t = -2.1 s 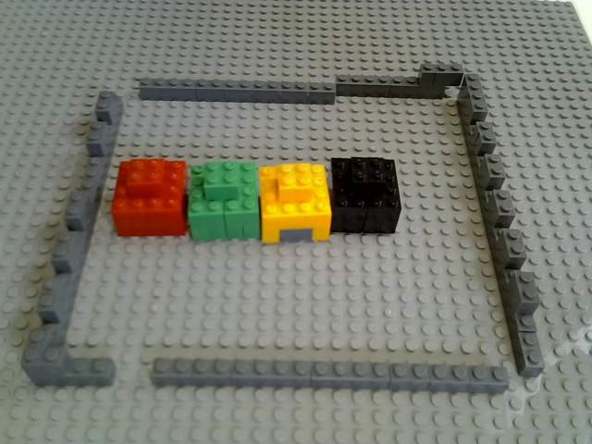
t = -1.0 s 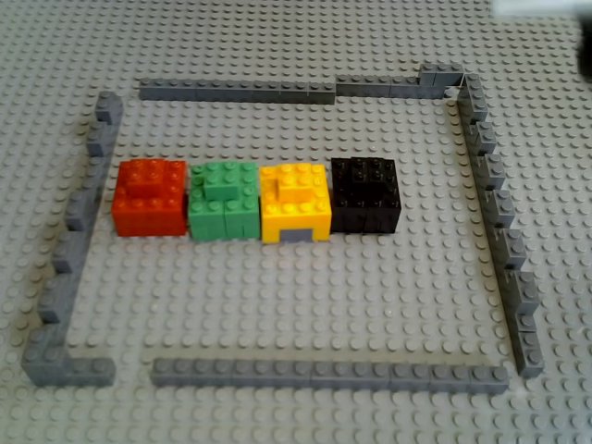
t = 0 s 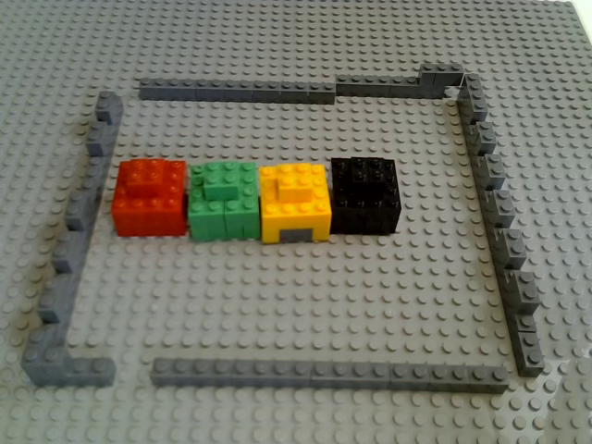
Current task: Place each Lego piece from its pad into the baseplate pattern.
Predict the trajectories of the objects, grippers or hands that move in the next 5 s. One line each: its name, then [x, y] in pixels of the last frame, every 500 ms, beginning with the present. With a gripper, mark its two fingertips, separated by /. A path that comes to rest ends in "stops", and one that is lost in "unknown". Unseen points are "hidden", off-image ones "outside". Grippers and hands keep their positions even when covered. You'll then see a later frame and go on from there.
blue Lego block: hidden hidden hidden hidden hidden hidden hidden [574, 138] [457, 166] [449, 176] [441, 186]
right gripper: outside outside outside outside outside outside outside [574, 117]/[590, 117] [439, 149]/[490, 149] [431, 160]/[479, 160] [422, 172]/[469, 171]

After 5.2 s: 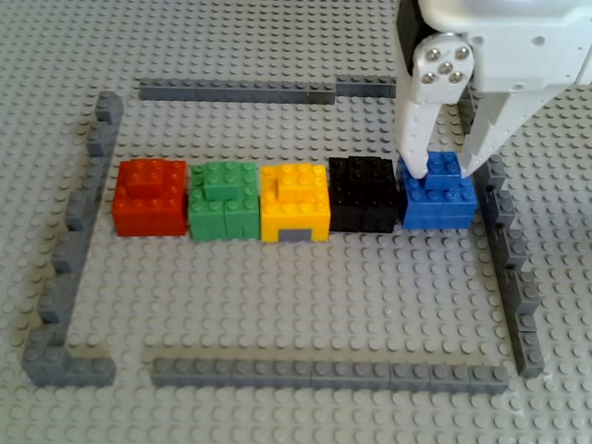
white Lego block: hidden hidden hidden [48, 203] [109, 112] [142, 56] [167, 41] [198, 64] [230, 87] [263, 109] [280, 126]
left gripper: outside outside outside [0, 165]/[46, 179] [59, 80]/[116, 86] [96, 28]/[153, 29] [129, 17]/[182, 16] [167, 45]/[215, 44] [203, 70]/[250, 69] [239, 94]/[284, 95] [258, 112]/[302, 115]
right gripper: [418, 177]/[464, 176] [455, 156]/[487, 156] [492, 135]/[510, 135] outside outside outside outside outside outside outside outside

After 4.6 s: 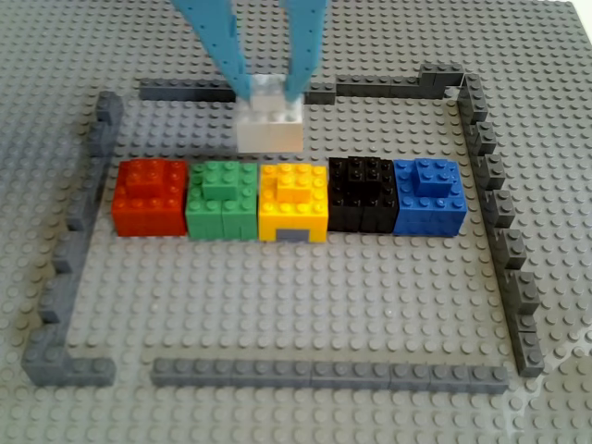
white Lego block: [269, 114] [282, 130] [289, 141] [295, 148] stops
left gripper: [246, 99]/[291, 100] [261, 116]/[304, 118] [267, 125]/[310, 129] [276, 136]/[318, 141] [276, 136]/[333, 142] [276, 136]/[348, 143] [271, 132]/[355, 140] [244, 114]/[330, 121] [217, 96]/[304, 102] [180, 138]/[273, 153] outside

